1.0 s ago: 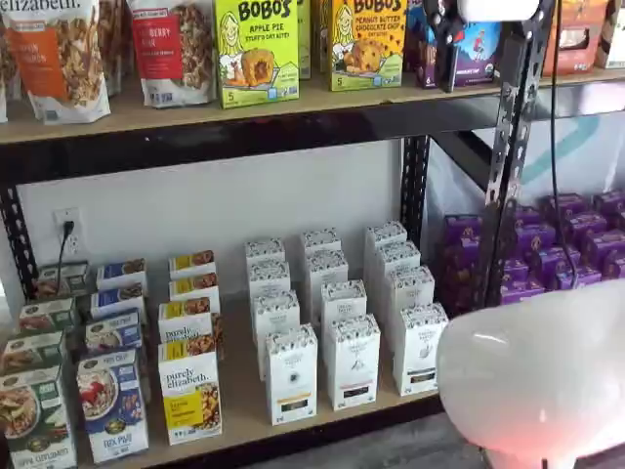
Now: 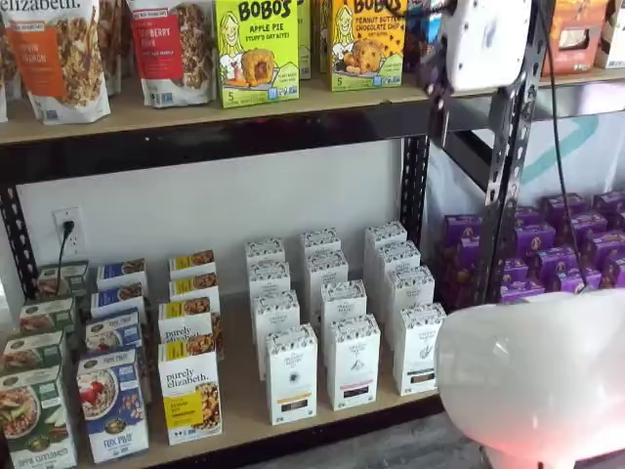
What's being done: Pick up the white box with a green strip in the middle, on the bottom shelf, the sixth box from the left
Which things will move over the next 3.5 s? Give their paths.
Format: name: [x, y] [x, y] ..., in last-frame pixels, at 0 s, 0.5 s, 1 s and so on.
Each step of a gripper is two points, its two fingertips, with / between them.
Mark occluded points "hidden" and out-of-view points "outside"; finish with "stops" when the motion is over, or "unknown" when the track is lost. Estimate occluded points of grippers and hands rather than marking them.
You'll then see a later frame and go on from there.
white gripper with black fingers: [439, 147]/[506, 141] [430, 207]/[491, 199] [422, 267]/[476, 257] [413, 303]/[463, 293] [405, 324]/[453, 314] [402, 339]/[448, 329] [409, 341]/[454, 332] [413, 340]/[457, 331]

